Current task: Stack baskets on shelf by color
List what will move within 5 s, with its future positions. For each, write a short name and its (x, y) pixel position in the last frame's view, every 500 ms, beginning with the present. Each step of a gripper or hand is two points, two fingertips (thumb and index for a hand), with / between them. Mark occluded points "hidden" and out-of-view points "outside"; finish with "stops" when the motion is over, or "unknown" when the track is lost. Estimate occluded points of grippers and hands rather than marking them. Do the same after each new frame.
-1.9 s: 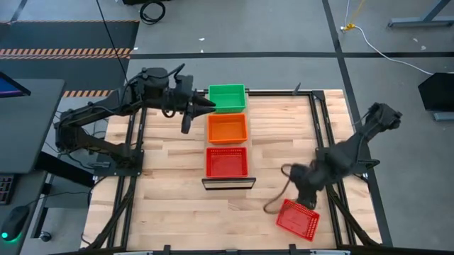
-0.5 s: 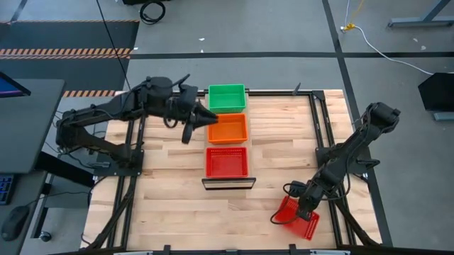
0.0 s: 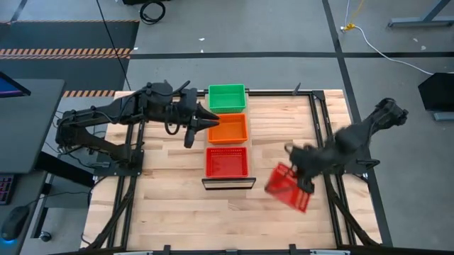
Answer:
red plastic basket: (289, 188) (253, 149) (231, 151) (231, 153) (232, 154) (232, 157) (227, 161) stops
robot's left gripper: (219, 118)/(219, 123) (213, 108)/(214, 113) (192, 98)/(193, 102) (191, 99)/(191, 104) (191, 99)/(191, 104) (191, 100)/(191, 104) (191, 100)/(191, 104) (188, 105)/(189, 109) (178, 102)/(179, 104) (162, 107)/(162, 107) (155, 111)/(155, 111)
robot's right gripper: (293, 180)/(293, 180) (256, 140)/(256, 140) (228, 140)/(228, 139) (229, 144)/(229, 144) (231, 146)/(231, 146) (231, 147)/(231, 146) (231, 148)/(230, 143) (233, 145)/(233, 140) (246, 117)/(247, 112) (274, 92)/(274, 91) (281, 89)/(281, 89)

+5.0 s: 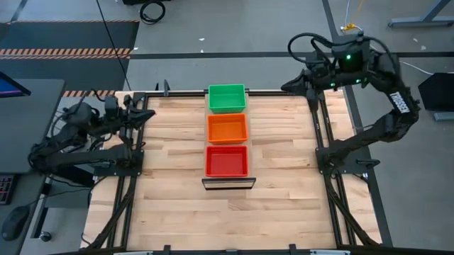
robot's left gripper: (155, 111)/(155, 111) (161, 113)/(161, 114) (169, 119)/(169, 119) (168, 124)/(168, 124) (170, 128)/(170, 128) (175, 132)/(175, 132) (179, 139)/(179, 139) (177, 144)/(177, 144) (178, 145)/(178, 145) (178, 146)/(178, 146) (173, 142)/(173, 142)
robot's right gripper: (281, 89)/(281, 89) (271, 100)/(271, 100) (268, 108)/(268, 108) (272, 109)/(272, 109) (276, 112)/(276, 112) (283, 114)/(283, 114) (277, 135)/(277, 135) (271, 141)/(271, 141) (269, 142)/(269, 142) (272, 135)/(272, 135) (279, 136)/(279, 136)

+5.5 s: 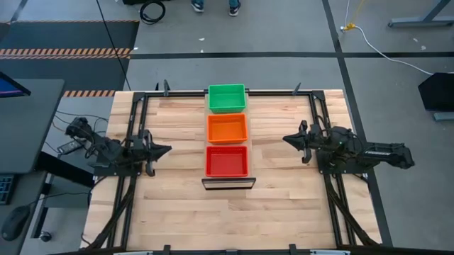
black computer mouse: (15, 223) (15, 223) (15, 223) (15, 223) (15, 223) (15, 223) (14, 223) (10, 223) (8, 225) (6, 226) (4, 227)
human hand: outside outside outside outside outside (1, 235)/(8, 220) (0, 225)/(11, 209) (0, 222)/(10, 208) (0, 225)/(8, 212) (0, 225)/(9, 212) (0, 224)/(12, 212)
robot's left gripper: (171, 147)/(171, 147) (174, 150)/(174, 150) (177, 147)/(177, 147) (176, 138)/(176, 139) stops

